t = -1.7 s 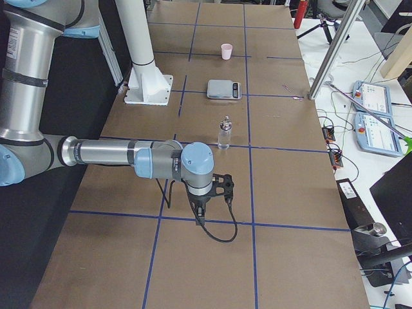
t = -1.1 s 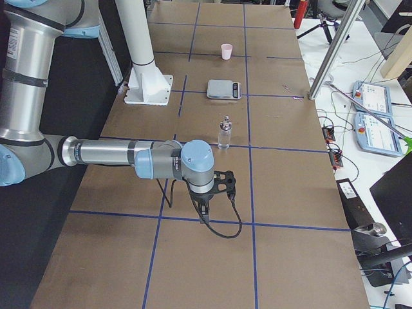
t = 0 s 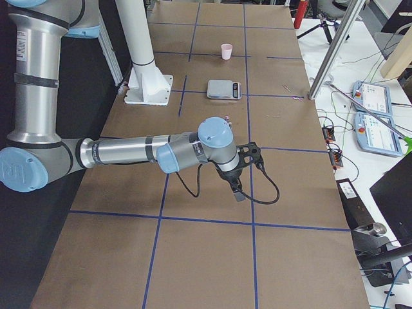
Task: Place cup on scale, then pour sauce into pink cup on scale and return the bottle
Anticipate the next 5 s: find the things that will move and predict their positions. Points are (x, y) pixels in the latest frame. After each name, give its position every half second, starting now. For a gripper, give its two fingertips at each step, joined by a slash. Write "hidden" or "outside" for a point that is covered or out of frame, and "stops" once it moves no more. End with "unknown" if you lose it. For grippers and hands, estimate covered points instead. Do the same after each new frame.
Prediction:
pink cup: (227, 52) (227, 52) (227, 52) (227, 52) (227, 52) (227, 52) (227, 57) (228, 63) (228, 69) (227, 73) (225, 77)
robot's left gripper: outside outside (245, 18)/(242, 22) (236, 34)/(237, 39) (231, 40)/(231, 45) (228, 44)/(228, 47) (228, 44)/(228, 44) (230, 46)/(230, 46) (228, 59)/(228, 59) (229, 69)/(229, 69) (225, 72)/(225, 72)
robot's right gripper: (234, 176)/(241, 197) (239, 169)/(246, 190) (238, 168)/(245, 190) (237, 169)/(244, 191) (237, 170)/(243, 191) stops

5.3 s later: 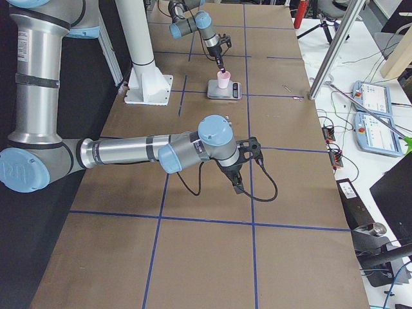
robot's left gripper: (225, 72)/(225, 73) (224, 70)/(224, 73) (226, 52)/(224, 59) (239, 21)/(234, 29) outside outside outside stops
robot's right gripper: (235, 167)/(241, 189) (235, 167)/(241, 189) (233, 162)/(240, 184) (233, 145)/(238, 165) (230, 118)/(232, 136) (219, 108)/(221, 126) (210, 116)/(210, 132) (208, 127)/(209, 140) (213, 130)/(214, 143) (217, 131)/(218, 144) (223, 129)/(224, 142)

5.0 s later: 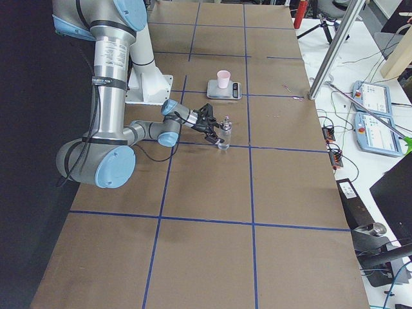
clear glass sauce bottle: (225, 135) (225, 135) (225, 135) (226, 132) (230, 126) (235, 119) (241, 112) (241, 99) (241, 86) (241, 82) (240, 81)
robot's right gripper: (223, 129)/(224, 142) (225, 130)/(226, 143) (226, 129)/(227, 142) (229, 128)/(230, 137) (231, 116)/(233, 124) (237, 108)/(241, 115) (242, 107)/(247, 113) (247, 93)/(252, 96) (244, 82)/(248, 80) (240, 83)/(244, 77) (241, 81)/(244, 71)

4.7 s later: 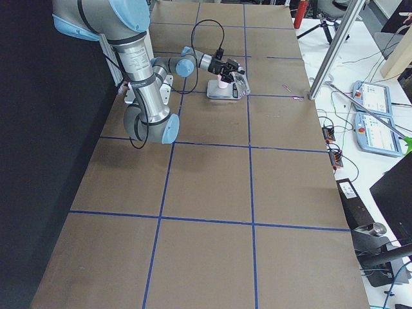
clear glass sauce bottle: (241, 82) (239, 81) (237, 80) (236, 79) (236, 79) (236, 79) (236, 79) (236, 79) (235, 77) (234, 77) (230, 88)
robot's right gripper: (241, 82)/(245, 74) (240, 80)/(242, 70) (237, 83)/(239, 72) (237, 83)/(239, 72) (237, 83)/(239, 72) (237, 83)/(239, 72) (237, 83)/(239, 72) (237, 82)/(239, 71) (236, 81)/(239, 74) (234, 71)/(237, 70) (231, 59)/(233, 65)

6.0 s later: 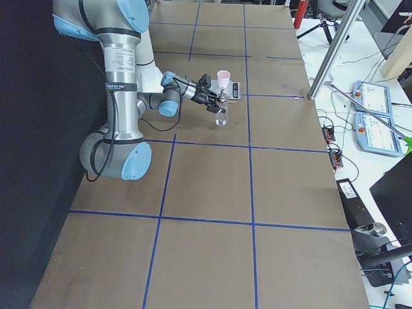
clear glass sauce bottle: (222, 109) (221, 116) (220, 122) (220, 122) (220, 123) (220, 124) (219, 125) stops
robot's right gripper: (224, 105)/(225, 112) (222, 114)/(223, 122) (223, 117)/(223, 125) (223, 117)/(224, 125) (223, 118)/(224, 126) (223, 119)/(223, 127) (223, 119)/(223, 127) (223, 119)/(223, 128) (222, 117)/(222, 128) (222, 118)/(222, 129) (218, 121)/(218, 133)

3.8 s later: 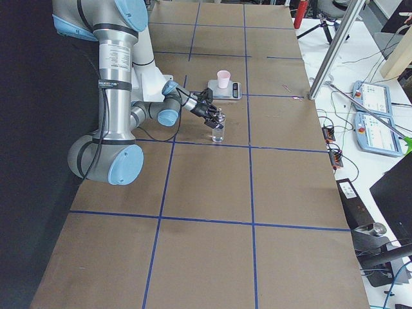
robot's right gripper: (222, 118)/(223, 128) (222, 117)/(222, 128) (220, 120)/(219, 132) (214, 120)/(214, 133) (207, 133)/(208, 145) (209, 146)/(212, 159) (215, 160)/(220, 173) (221, 177)/(227, 195) (231, 176)/(235, 198) (214, 193)/(215, 215) (213, 196)/(213, 218)

